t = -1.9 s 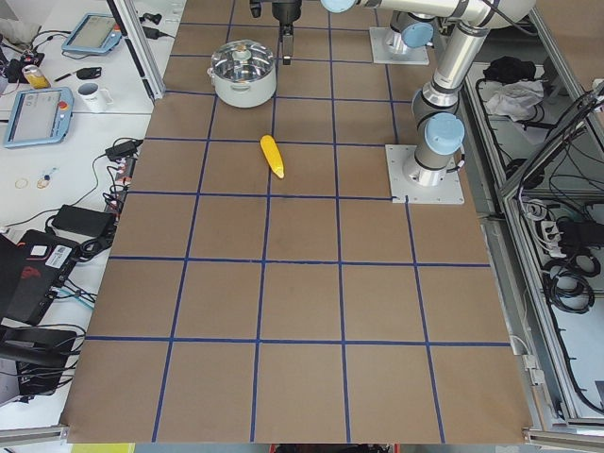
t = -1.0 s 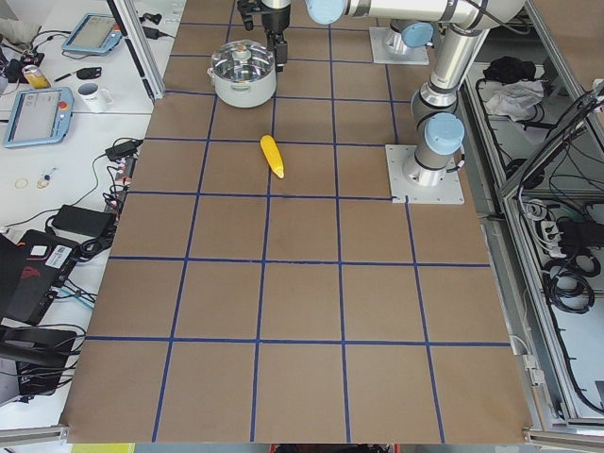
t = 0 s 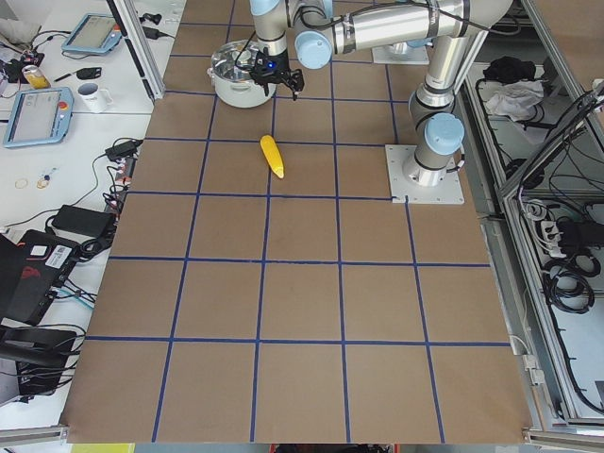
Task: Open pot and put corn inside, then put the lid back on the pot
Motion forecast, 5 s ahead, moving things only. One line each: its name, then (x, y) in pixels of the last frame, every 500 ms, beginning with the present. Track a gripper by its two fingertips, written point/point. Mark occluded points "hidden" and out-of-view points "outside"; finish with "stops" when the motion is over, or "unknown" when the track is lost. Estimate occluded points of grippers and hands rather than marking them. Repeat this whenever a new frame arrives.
yellow corn cob: (273, 156) (273, 156) (273, 156) (273, 156) (275, 156) (274, 154) (270, 149) (267, 145) (249, 114) (234, 87) (235, 74)
robot's left gripper: (295, 101)/(269, 97) (285, 120)/(259, 125) (283, 136)/(260, 145) (283, 145)/(260, 153) (289, 154)/(266, 161) (292, 156)/(271, 163) (290, 159)/(279, 162) (274, 151)/(266, 153) (249, 125)/(240, 126) (237, 92)/(228, 92) (236, 70)/(228, 69)
robot's right gripper: outside (242, 41)/(245, 28) (238, 58)/(241, 44) (238, 59)/(242, 47) (237, 55)/(239, 48) (238, 34)/(241, 27) outside outside stops

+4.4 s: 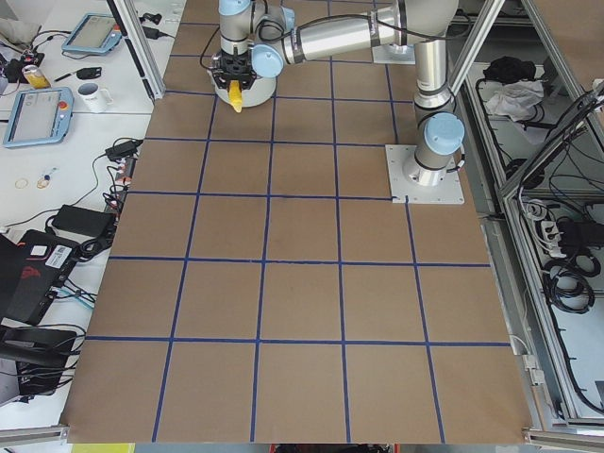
yellow corn cob: (234, 90) (235, 77) (235, 64) (236, 55) (238, 58) (240, 60) (241, 65) (242, 71) stops
robot's left gripper: (239, 98)/(230, 98) (235, 75)/(227, 74) (239, 64)/(231, 62) (242, 64)/(234, 62) (243, 67)/(235, 65) (245, 67)/(237, 66) (246, 67)/(238, 66) (252, 63)/(230, 58) (250, 48)/(227, 41) (239, 51)/(213, 43) (243, 57)/(216, 47)
robot's right gripper: outside outside outside outside outside outside outside outside outside outside (247, 36)/(250, 29)

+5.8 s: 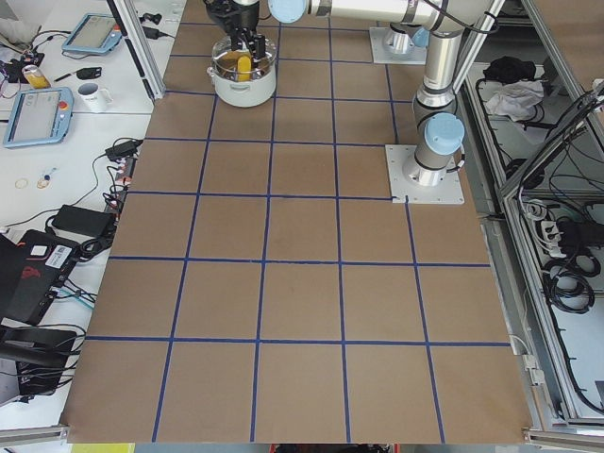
robot's left gripper: (254, 68)/(235, 52) (250, 66)/(243, 47) (272, 68)/(268, 49) (278, 67)/(276, 48) (276, 67)/(277, 48) (276, 64)/(279, 46) (277, 66)/(280, 47) (280, 68)/(282, 49) (285, 69)/(287, 50) stops

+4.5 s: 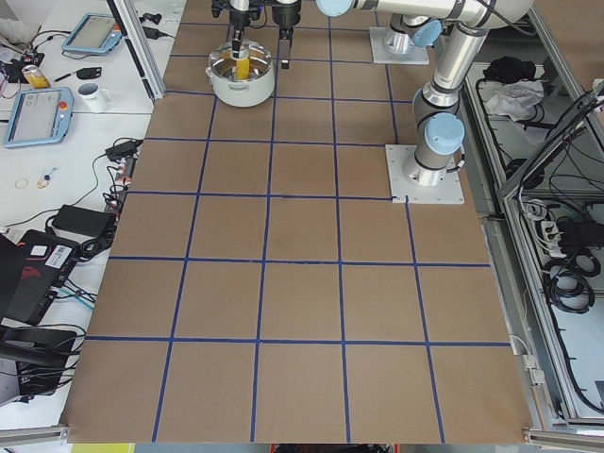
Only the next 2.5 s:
robot's right gripper: (236, 57)/(238, 49) (235, 47)/(238, 33) (251, 1)/outside outside outside outside

